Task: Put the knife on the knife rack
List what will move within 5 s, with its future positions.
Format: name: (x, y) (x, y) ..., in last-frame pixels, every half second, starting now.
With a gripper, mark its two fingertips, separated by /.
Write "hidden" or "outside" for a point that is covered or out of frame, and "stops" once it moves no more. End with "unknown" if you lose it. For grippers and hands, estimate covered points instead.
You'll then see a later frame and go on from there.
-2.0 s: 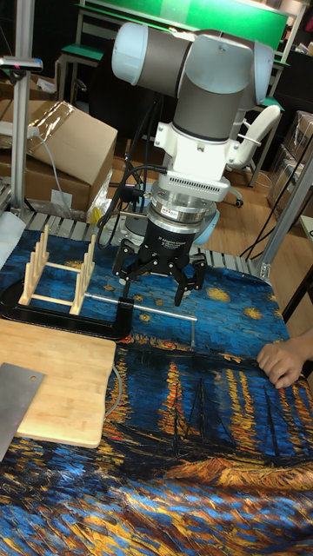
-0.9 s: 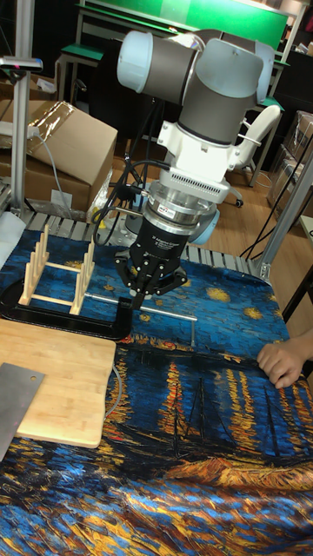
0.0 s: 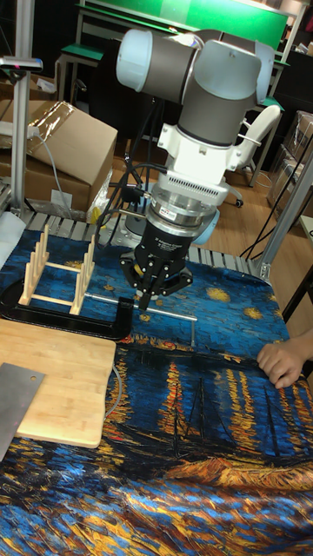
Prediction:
black two-finger gripper: (141, 309)/(145, 310) (141, 310)/(145, 311) (139, 312)/(143, 313) (139, 314)/(143, 315) (134, 324)/(138, 325) (122, 369)/(127, 370) (113, 380)/(117, 382) (106, 383)/(110, 385) (87, 423)/(91, 424) (82, 431)/(87, 433) (82, 432)/(87, 433)

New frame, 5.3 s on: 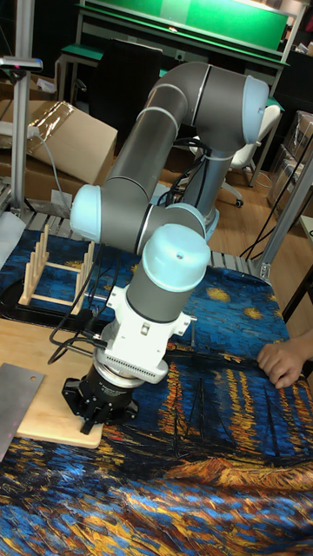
black two-finger gripper: (82, 432)/(87, 434) (84, 431)/(99, 435) (86, 431)/(112, 436) (88, 431)/(122, 437) (89, 436)/(122, 442) (89, 444)/(126, 448) (89, 451)/(130, 454) (89, 456)/(132, 458) (88, 459)/(133, 461) (88, 462)/(133, 464) (91, 426)/(137, 427)

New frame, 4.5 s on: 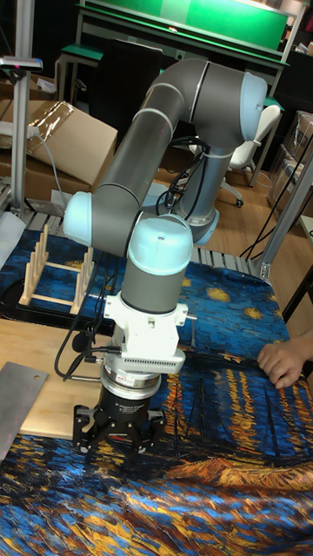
black two-finger gripper: (88, 462)/(133, 464) (91, 426)/(137, 427) (96, 406)/(128, 408) (104, 385)/(112, 387) (98, 384)/(105, 386) (93, 383)/(98, 385) (81, 398)/(90, 401) (64, 424)/(79, 427) (49, 444)/(70, 448) (38, 456)/(64, 461) (27, 469)/(59, 473)

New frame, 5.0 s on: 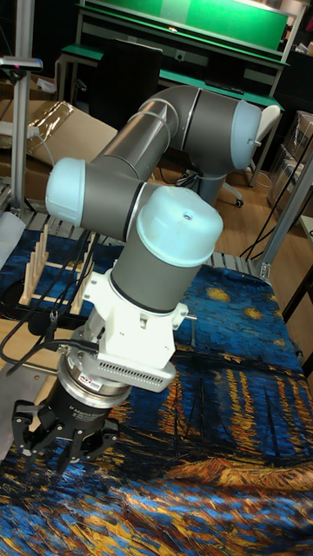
black two-finger gripper: (27, 469)/(59, 473) (26, 473)/(60, 478) (24, 478)/(61, 483) (24, 482)/(62, 487) (26, 484)/(65, 487) (29, 486)/(67, 488) (36, 452)/(71, 460) (30, 444)/(64, 456) (22, 443)/(53, 458) (13, 439)/(44, 454) (4, 431)/(36, 442)

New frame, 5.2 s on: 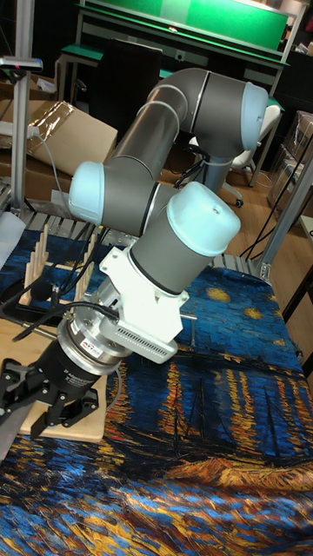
black two-finger gripper: (0, 428)/(33, 437) (1, 429)/(36, 439) (1, 430)/(38, 441) (1, 431)/(39, 444) (1, 435)/(32, 448) (0, 440)/(26, 452) (0, 442)/(22, 454) (0, 443)/(22, 454) (0, 443)/(22, 454) (0, 446)/(20, 457) (0, 448)/(19, 459)

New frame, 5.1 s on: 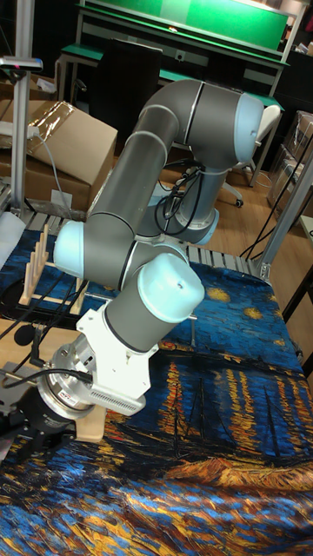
black two-finger gripper: (0, 449)/(19, 460) (0, 445)/(14, 459) (0, 442)/(10, 458) (0, 444)/(9, 462) (0, 444)/(8, 463) (0, 444)/(5, 464) (0, 444)/(3, 465) (0, 444)/(2, 465) (0, 444)/(2, 467) (0, 445)/(3, 469) (0, 446)/(4, 471)

